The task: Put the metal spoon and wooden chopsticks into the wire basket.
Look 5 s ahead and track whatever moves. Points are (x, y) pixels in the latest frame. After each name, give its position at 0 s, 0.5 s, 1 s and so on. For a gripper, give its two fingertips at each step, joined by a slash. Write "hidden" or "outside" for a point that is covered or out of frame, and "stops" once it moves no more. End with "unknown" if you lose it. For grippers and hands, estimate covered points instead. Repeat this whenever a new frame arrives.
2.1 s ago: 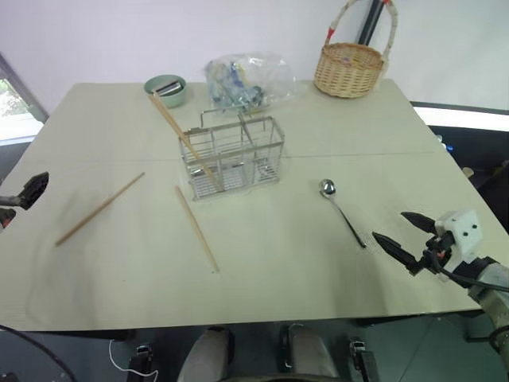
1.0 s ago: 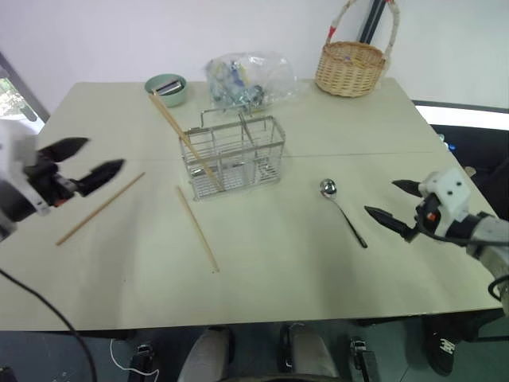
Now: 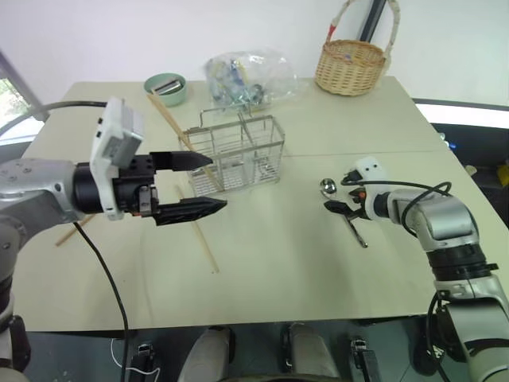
metal spoon: (342, 212) (338, 205) (352, 178) (282, 45) (255, 98) (249, 140) (254, 138) (256, 138) stops
wooden chopstick: (101, 208) (95, 212) (95, 212) (95, 212) (93, 212) (94, 212) (93, 212) (96, 212) (99, 212) (101, 212) (83, 100)
left gripper: (227, 202)/(213, 162) (232, 200)/(217, 158) (233, 185)/(216, 145) (200, 126)/(173, 90) (182, 114)/(149, 81) (170, 108)/(136, 78) (129, 150)/(98, 127) (110, 182)/(87, 167) (112, 193)/(96, 184) (113, 203)/(106, 201) (86, 100)/(81, 102)
right gripper: (324, 205)/(348, 193) (327, 197)/(332, 193) (344, 167)/(348, 164) (282, 16)/(288, 14) (251, 84)/(257, 82) (258, 85)/(282, 78) (299, 136)/(308, 109) (313, 187)/(314, 153) (320, 187)/(323, 154) (326, 186)/(331, 154) (330, 188)/(334, 155)

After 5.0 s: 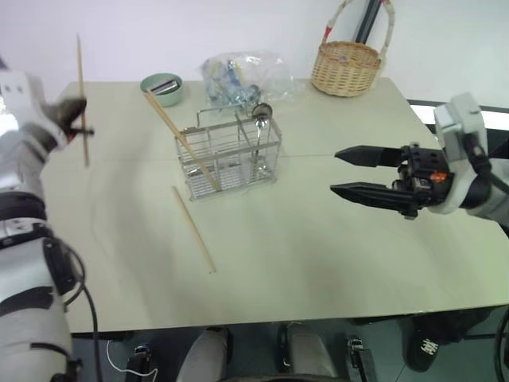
metal spoon: (259, 138) (257, 138) (267, 139) (270, 140) (270, 140) (268, 140) (262, 138) (267, 138) (270, 138) stops
wooden chopstick: (83, 100) (190, 46) (195, 75) (198, 96) (209, 116) (207, 116) (200, 115) (205, 115) (209, 115) stops
left gripper: (86, 100)/(81, 102) (195, 17)/(189, 18) (199, 86)/(194, 87) (202, 98)/(191, 97) (204, 83)/(169, 77) (153, 44)/(108, 37) (134, 122)/(85, 111) (154, 181)/(103, 176) (196, 193)/(147, 196) (209, 204)/(156, 208) (207, 206)/(161, 209)
right gripper: (330, 188)/(334, 155) (327, 190)/(332, 157) (324, 183)/(333, 152) (321, 177)/(331, 148) (320, 176)/(329, 147) (318, 180)/(326, 150) (316, 201)/(321, 170) (314, 231)/(316, 196) (304, 233)/(309, 198) (300, 232)/(307, 199) (300, 240)/(308, 207)

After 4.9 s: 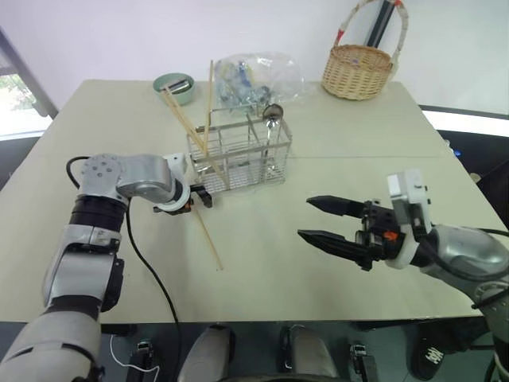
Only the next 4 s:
wooden chopstick: (203, 228) (189, 232) (183, 218) (170, 188) (152, 96) (162, 30) (215, 90) (215, 107) (216, 125)
left gripper: (211, 206)/(155, 210) (192, 205)/(186, 206) (182, 195)/(175, 197) (163, 166)/(157, 168) (130, 62)/(124, 63) (146, 13)/(140, 13) (219, 78)/(213, 76) (190, 85)/(169, 64) (161, 92)/(124, 51)
right gripper: (297, 232)/(306, 201) (311, 271)/(315, 233) (319, 268)/(322, 231) (329, 258)/(332, 222) (334, 225)/(341, 192) (336, 196)/(348, 165) (332, 181)/(348, 152) (331, 178)/(345, 149) (329, 175)/(342, 146)

